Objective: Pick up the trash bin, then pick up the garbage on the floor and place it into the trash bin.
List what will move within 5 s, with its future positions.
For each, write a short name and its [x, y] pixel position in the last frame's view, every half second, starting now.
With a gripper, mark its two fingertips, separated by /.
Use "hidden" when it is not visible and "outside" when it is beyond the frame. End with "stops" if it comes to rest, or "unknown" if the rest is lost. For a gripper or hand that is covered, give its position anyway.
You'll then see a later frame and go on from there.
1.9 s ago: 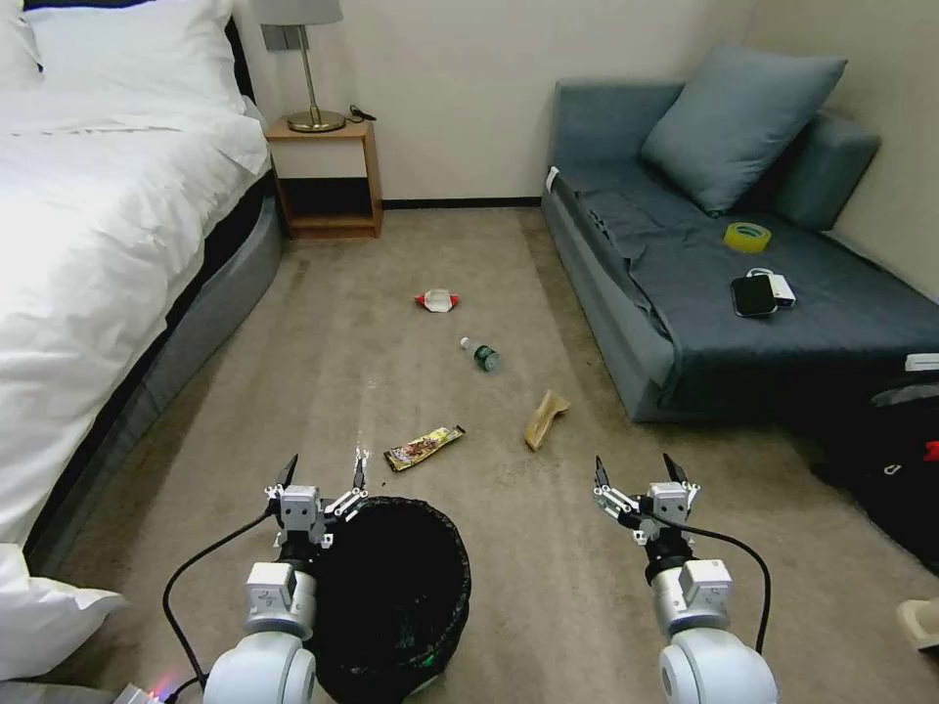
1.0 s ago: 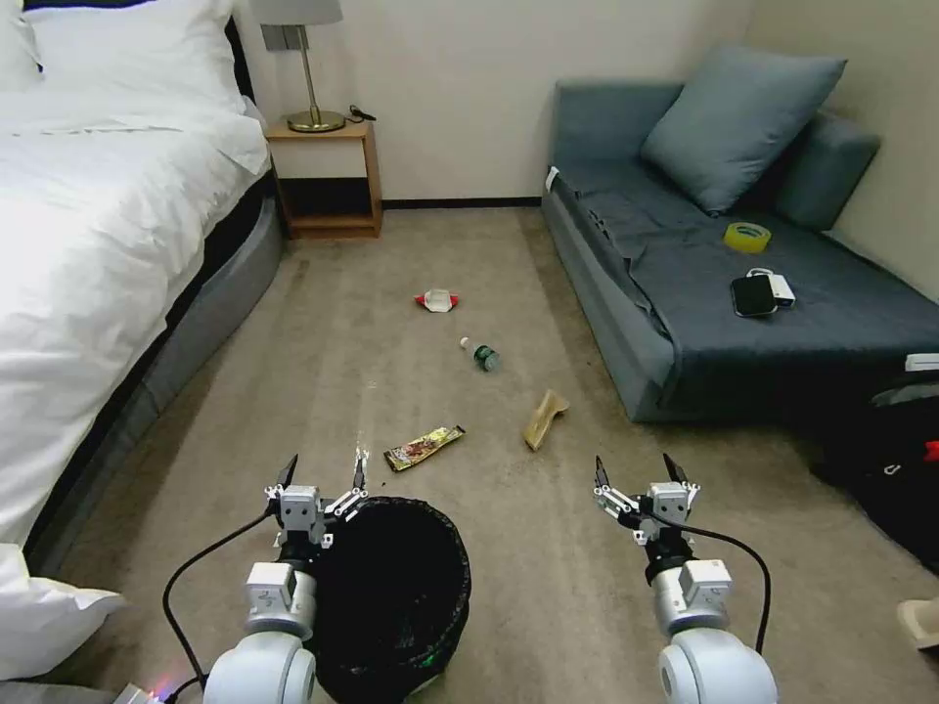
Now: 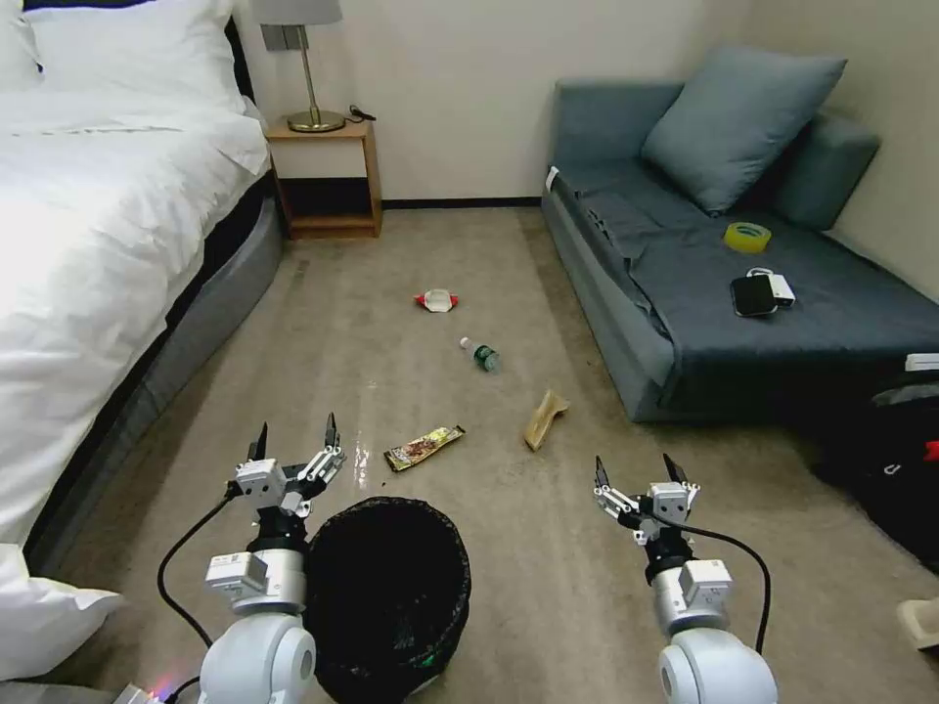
black-lined trash bin: [381, 600] [381, 600] [381, 600] [381, 600] [383, 598] [388, 588] [394, 578] [399, 559] [393, 531] [371, 509] [362, 499]
robot's left gripper: [266, 434]/[333, 421] [251, 474]/[321, 461] [267, 496]/[335, 485] [279, 533]/[343, 521] [286, 560]/[348, 544] [307, 562]/[339, 552] [326, 556]/[329, 556] [328, 535]/[331, 534] [325, 506]/[328, 505] [293, 485]/[296, 484] [279, 480]/[283, 479]
robot's right gripper: [667, 461]/[600, 463] [667, 461]/[600, 463] [676, 457]/[608, 458] [721, 433]/[649, 427] [718, 434]/[646, 428] [718, 437]/[647, 430] [720, 438]/[649, 430] [718, 438]/[646, 431] [711, 432]/[639, 428] [696, 428]/[624, 430] [689, 428]/[617, 433]

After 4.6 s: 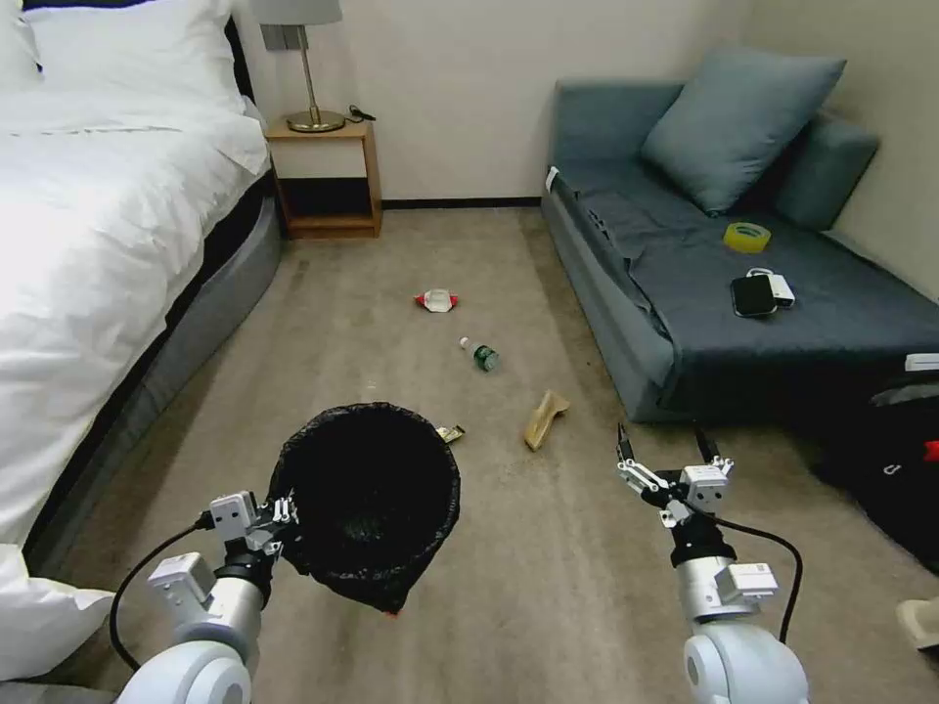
black-lined trash bin: [365, 505] [362, 498] [358, 491] [354, 485] [349, 481] [345, 477] [340, 475] [336, 471] [323, 465] [310, 456] [298, 459]
brown paper bag: [546, 419] [546, 422] [547, 425] [548, 430] [550, 446] [553, 462] [558, 488] [562, 518] [566, 531] stops
gold snack wrapper: [424, 447] [424, 450] [424, 453] [424, 458] [423, 476] [423, 494] [420, 524] [417, 557] [414, 572] stops
robot's left gripper: [292, 485]/[295, 484] [277, 478]/[280, 477] [278, 473]/[281, 472] [276, 469]/[279, 468] [274, 467]/[277, 466] [267, 463]/[271, 462] [264, 463]/[267, 462] [260, 461]/[263, 459] [249, 457]/[252, 456] [237, 445]/[240, 444] [225, 450]/[228, 449]
robot's right gripper: [695, 428]/[623, 430] [688, 429]/[616, 434] [682, 432]/[612, 438] [681, 433]/[610, 439] [681, 433]/[611, 439] [682, 433]/[611, 438] [681, 432]/[610, 438] [677, 435]/[607, 441] [655, 434]/[589, 440] [608, 435]/[555, 436] [578, 504]/[531, 493]

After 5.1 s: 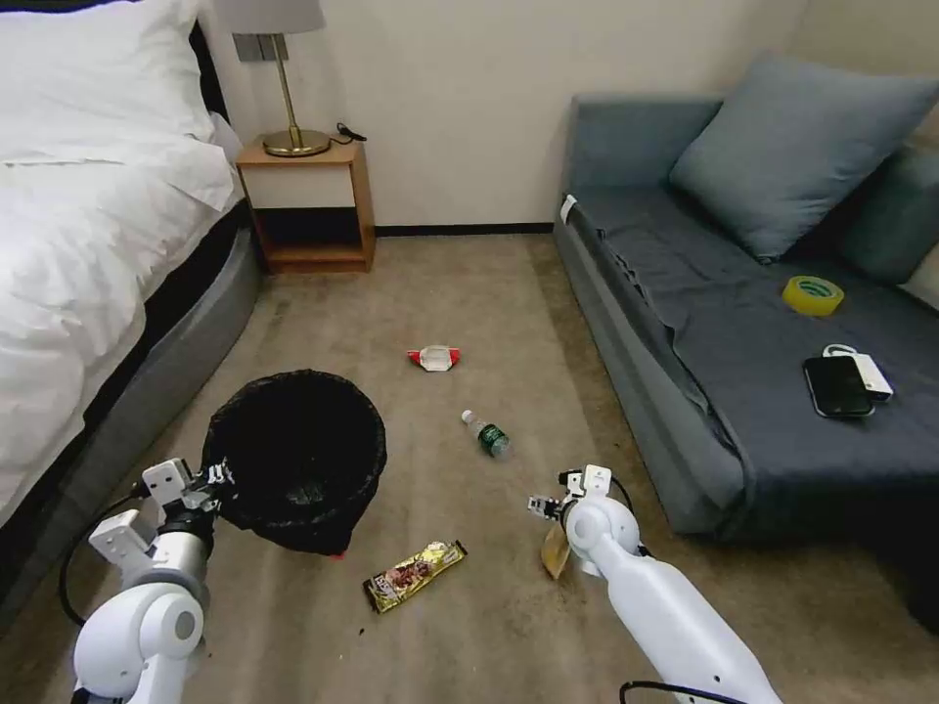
black-lined trash bin: [295, 461] [295, 464] [296, 466] [300, 467] [323, 471] [376, 479] [428, 487] [439, 485] [442, 485] [385, 472] [328, 459]
brown paper bag: [566, 534] [566, 534] [566, 535] [568, 529] [555, 490] [507, 421] [459, 352] [425, 427] [421, 437] [378, 456] [334, 476]
robot's left gripper: [222, 453]/[225, 452] [223, 458]/[226, 456] [224, 460]/[227, 459] [226, 459]/[229, 457] [249, 462]/[252, 461] [304, 453]/[307, 452] [365, 453]/[368, 452] [378, 453]/[381, 452] [378, 452]/[380, 452] [341, 440]/[344, 439] [269, 444]/[272, 443]
robot's right gripper: [583, 513]/[535, 501] [592, 530]/[545, 517] [581, 537]/[550, 527] [570, 534]/[565, 532] [580, 468]/[580, 468] [549, 355]/[548, 355] [463, 359]/[463, 359] [430, 439]/[430, 439] [443, 435]/[426, 454] [449, 396]/[404, 439] [492, 355]/[439, 381]

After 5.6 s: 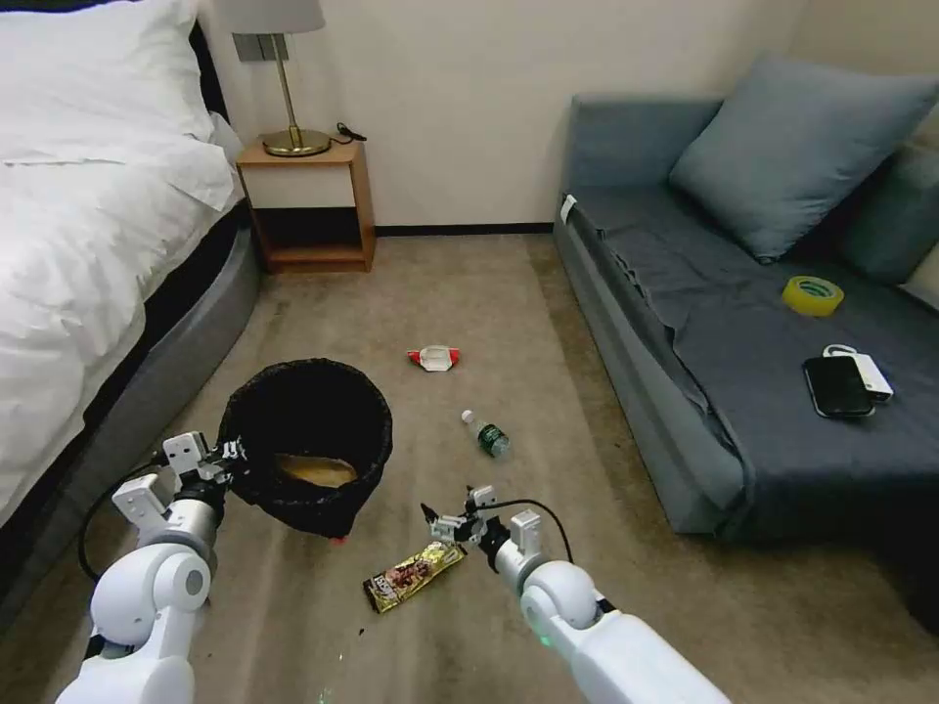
black-lined trash bin: [305, 446] [301, 450] [301, 456] [300, 462] [297, 466] [298, 468] [299, 469] [298, 472] stops
brown paper bag: [315, 469] [311, 474] [310, 480] [309, 486] [308, 490] [308, 491] [310, 493] [308, 496] stops
robot's left gripper: [236, 432]/[239, 431] [232, 435]/[235, 434] [233, 442]/[236, 441] [235, 449]/[237, 448] [229, 453]/[232, 452] [230, 455]/[233, 454] [236, 455]/[239, 454] [228, 459]/[231, 458] stops
robot's right gripper: [470, 489]/[425, 507] [486, 548]/[442, 545] [477, 558]/[437, 548] [456, 562]/[414, 555] [439, 569]/[399, 566] [429, 572]/[410, 572] [468, 555]/[457, 554] [455, 565]/[425, 563] [444, 565]/[413, 564] [436, 565]/[416, 565] [424, 566]/[423, 566]

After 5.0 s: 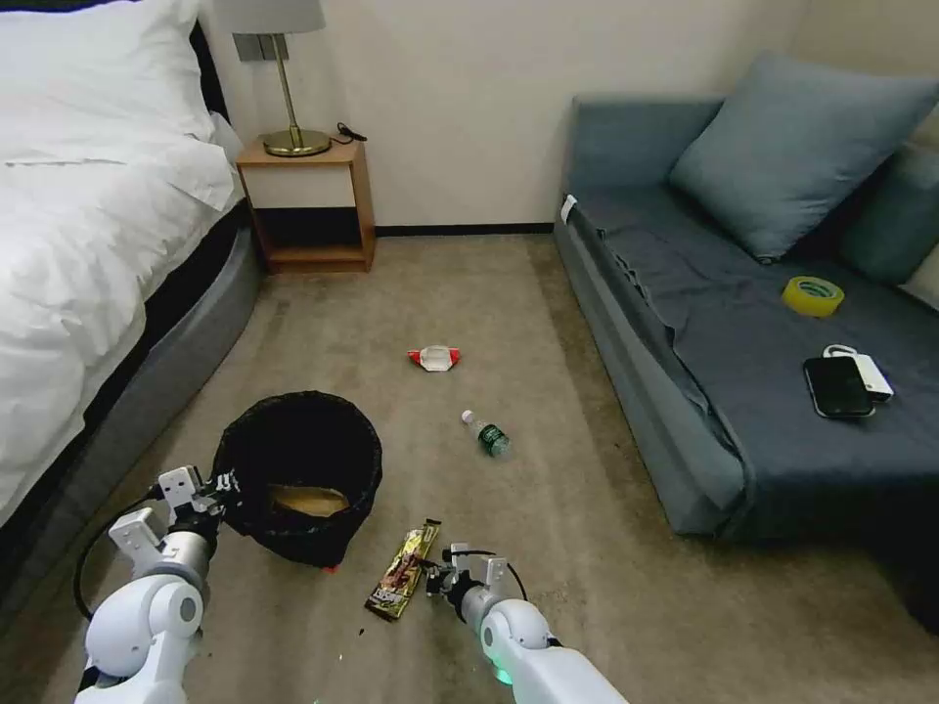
black-lined trash bin: [298, 477] [313, 476] [328, 475] [361, 471] [406, 474] [423, 475] [413, 468] [377, 442] [332, 422] [311, 418] [305, 417]
brown paper bag: [308, 500] [323, 499] [337, 498] [369, 494] [410, 495] [430, 497] [423, 492] [391, 468] [348, 448] [329, 444] [325, 443]
gold snack wrapper: [403, 569] [449, 499] [494, 428] [515, 344] [453, 350] [417, 408] [414, 450] [385, 446] [337, 429] [315, 425] [311, 424]
robot's left gripper: [231, 465]/[233, 464] [235, 460]/[238, 458] [258, 456]/[261, 455] [301, 450]/[303, 449] [351, 451]/[353, 450] [369, 445]/[371, 445] [353, 444]/[355, 443] [327, 433]/[329, 432] [273, 409]/[275, 408] [236, 412]/[239, 411] [235, 409]/[238, 408]
robot's right gripper: [424, 566]/[423, 566] [440, 542]/[440, 542] [512, 435]/[512, 435] [540, 336]/[540, 336] [480, 339]/[480, 339] [432, 417]/[432, 417] [440, 423]/[437, 425] [463, 391]/[433, 405] [540, 361]/[485, 381] [546, 364]/[488, 383] [538, 370]/[481, 390]

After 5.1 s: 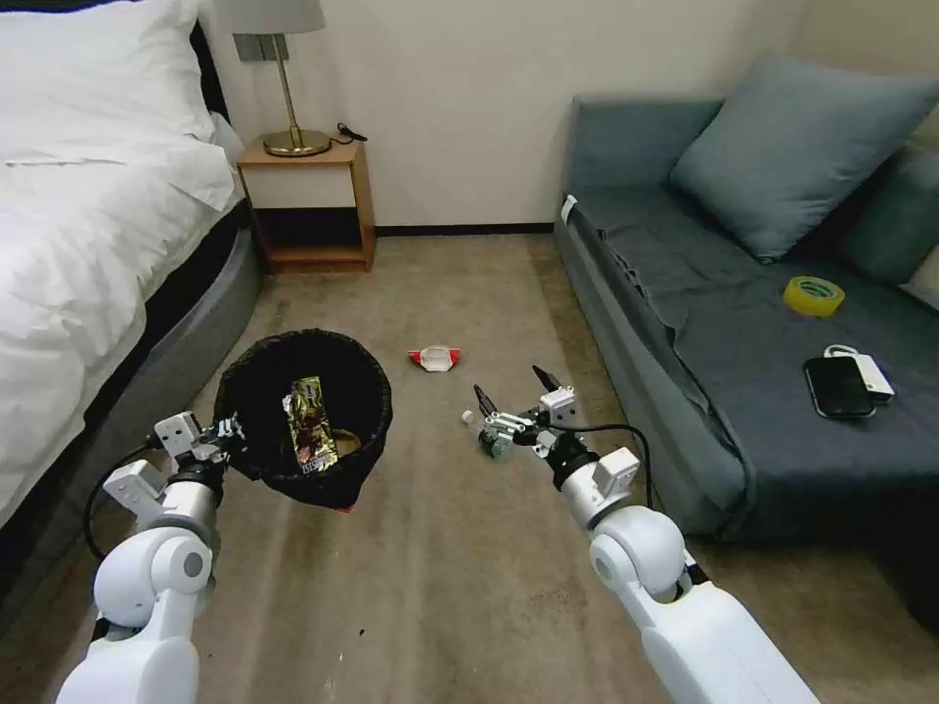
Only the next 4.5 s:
black-lined trash bin: [304, 417] [301, 415] [298, 413] [293, 412] [290, 413] [286, 414] [283, 416] [279, 418] [280, 427] [281, 435]
brown paper bag: [324, 443] [322, 441] [319, 440] [315, 439] [312, 439] [310, 439] [306, 439] [303, 442] [304, 450] [305, 459]
gold snack wrapper: [310, 424] [308, 422] [306, 421] [302, 421] [299, 421] [297, 421] [293, 421] [290, 424] [292, 433] [294, 441]
robot's left gripper: [234, 409]/[237, 408] [229, 408]/[232, 407] [228, 407]/[230, 406] [221, 407]/[224, 406] [220, 406]/[223, 405] [219, 409]/[222, 408] [201, 403]/[203, 402] [215, 412]/[217, 411] [223, 424]/[225, 423] [215, 431]/[218, 430]
robot's right gripper: [536, 371]/[480, 390] [532, 373]/[476, 393] [531, 375]/[475, 397] [527, 377]/[471, 399] [523, 380]/[468, 402] [512, 390]/[458, 413] [499, 404]/[453, 429] [524, 460]/[486, 485] [536, 531]/[502, 561] [517, 546]/[483, 575]

